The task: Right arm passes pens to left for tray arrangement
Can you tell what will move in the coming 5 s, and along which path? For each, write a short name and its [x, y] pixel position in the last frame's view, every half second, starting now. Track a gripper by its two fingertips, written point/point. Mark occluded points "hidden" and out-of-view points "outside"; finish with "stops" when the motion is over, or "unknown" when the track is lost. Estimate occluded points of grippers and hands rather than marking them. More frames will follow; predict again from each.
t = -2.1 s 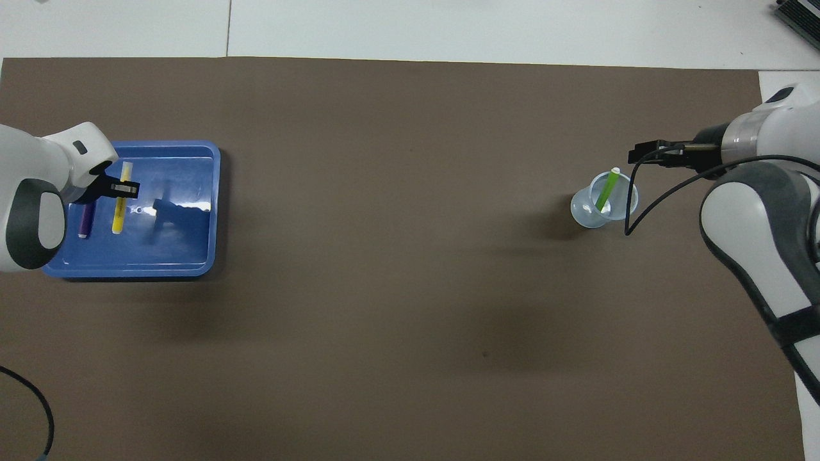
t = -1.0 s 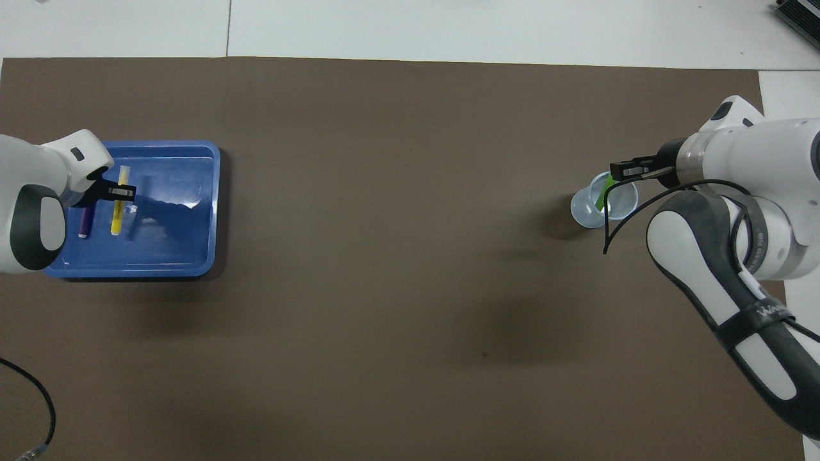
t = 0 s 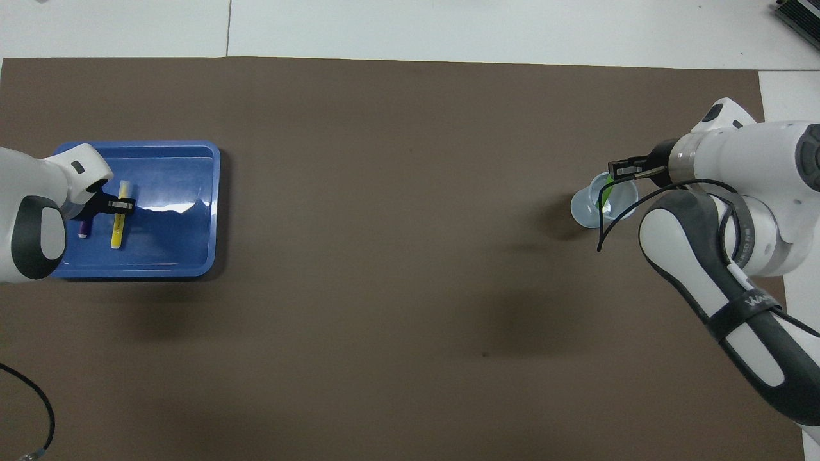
green pen: [606, 192] [606, 192] [606, 192] [606, 192] [606, 192] [610, 191] [627, 188] [641, 190] [631, 203] [597, 214] [501, 223]
robot's left gripper: [125, 207]/[117, 206] [131, 207]/[116, 206] [137, 207]/[111, 205] [144, 192]/[97, 188] [144, 177]/[94, 173] [146, 175]/[95, 174] [147, 174]/[95, 174] [155, 176]/[103, 178] [180, 188]/[131, 203] [239, 193]/[201, 232] [284, 186]/[260, 240]
robot's right gripper: [627, 164]/[610, 168] [620, 166]/[605, 169] [618, 167]/[604, 170] [616, 168]/[607, 169] [616, 168]/[607, 169] [619, 161]/[610, 163] [640, 149]/[630, 152] [656, 146]/[645, 150] [648, 162]/[637, 166] [617, 174]/[606, 174] [530, 188]/[519, 185]

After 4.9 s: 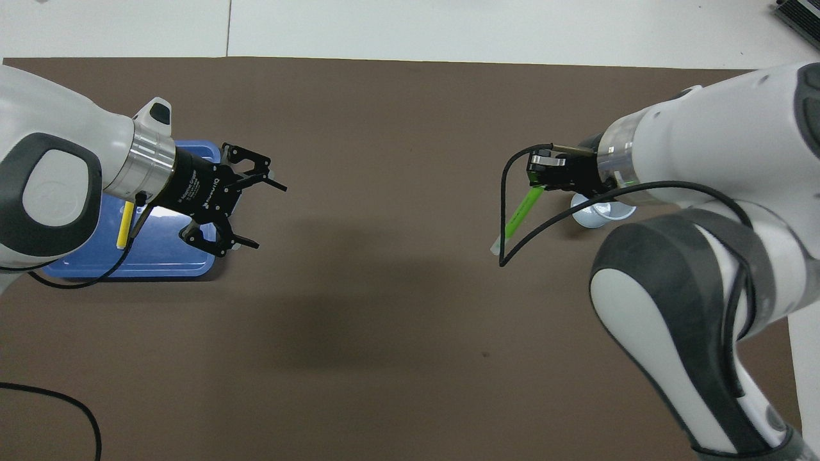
green pen: [518, 219] [449, 244] [410, 256] [405, 253] [408, 226] [397, 203] stops
robot's left gripper: [280, 187]/[255, 240] [307, 176]/[296, 234] [327, 177]/[325, 235] [360, 214]/[358, 273] [372, 218]/[375, 276] [368, 217]/[374, 275] [321, 208]/[324, 269] [342, 190]/[349, 249] [358, 193]/[366, 251] [373, 195]/[384, 250] [376, 190]/[388, 244]
robot's right gripper: [546, 182]/[535, 180] [459, 227]/[449, 220] [439, 244]/[431, 235] [449, 233]/[441, 224] [450, 200]/[444, 188] [436, 201]/[431, 189] stops

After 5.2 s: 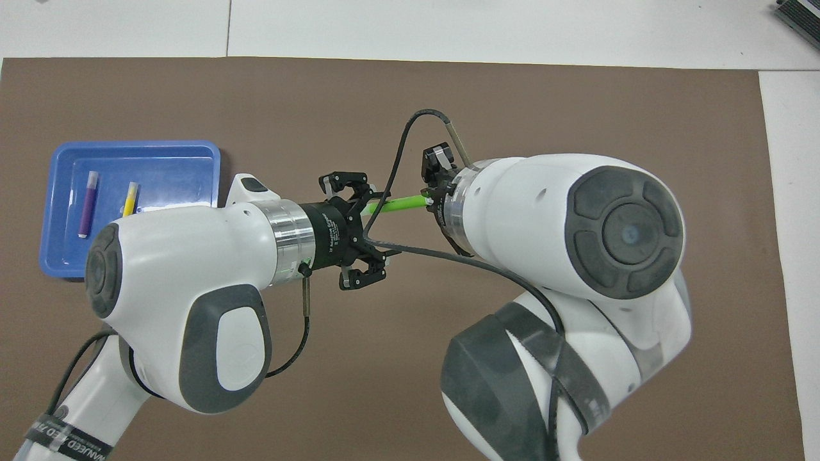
green pen: [391, 205] [393, 216] [392, 225] [367, 232] [309, 237] [251, 241] [209, 240] [184, 222] [177, 210] [175, 209] [177, 215]
robot's left gripper: [384, 193]/[394, 245] [388, 205]/[391, 222] [388, 205]/[390, 217] [364, 226]/[364, 237] [300, 238]/[294, 246] [256, 243]/[248, 247] [194, 226]/[184, 225] [183, 211]/[173, 211] [181, 206]/[172, 206] [177, 203]/[168, 203] [183, 214]/[174, 214]
robot's right gripper: [433, 204]/[428, 192] [433, 207]/[428, 195] [433, 208]/[428, 196] [443, 231]/[422, 173] [495, 237]/[449, 193] [608, 220]/[546, 197] [708, 213]/[640, 206] [753, 214]/[684, 210] [757, 216]/[688, 211] [753, 216]/[684, 211] [751, 216]/[682, 212]

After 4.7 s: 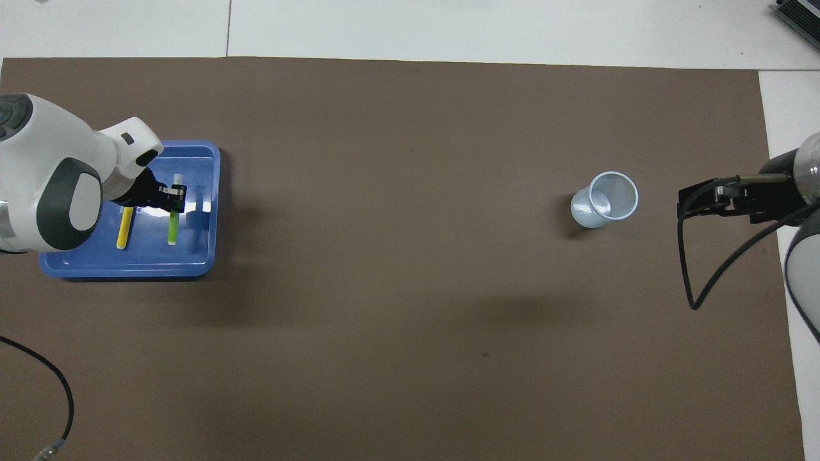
robot's left gripper: [178, 205]/[170, 205] [181, 215]/[173, 215] [180, 214]/[172, 214] [182, 217]/[174, 217] [184, 217]/[173, 217] [194, 215]/[159, 215] [186, 197]/[143, 197] [178, 180]/[131, 181] [159, 159]/[108, 159] [126, 137]/[68, 136] [118, 130]/[56, 130]
robot's right gripper: [751, 216]/[682, 212] [766, 216]/[696, 210] stops

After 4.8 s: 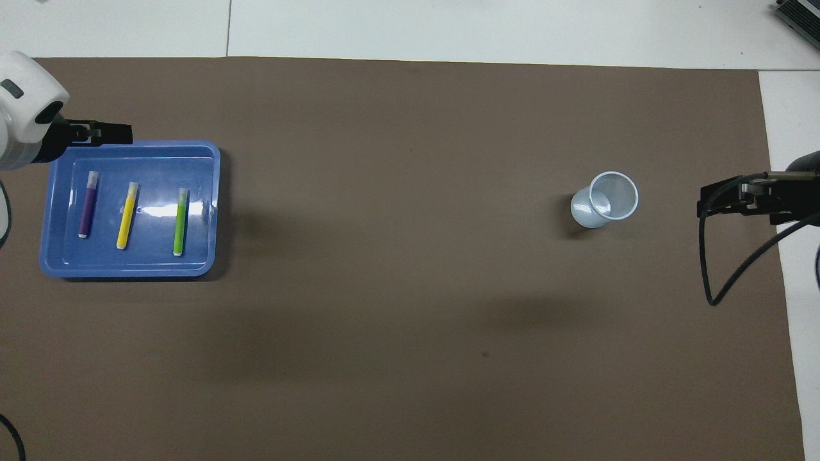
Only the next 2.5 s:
robot's left gripper: [124, 132]/[64, 132] [92, 135]/[23, 134] [95, 203]/[25, 202] [81, 229]/[6, 231] [98, 236]/[23, 239] [93, 244]/[19, 233]

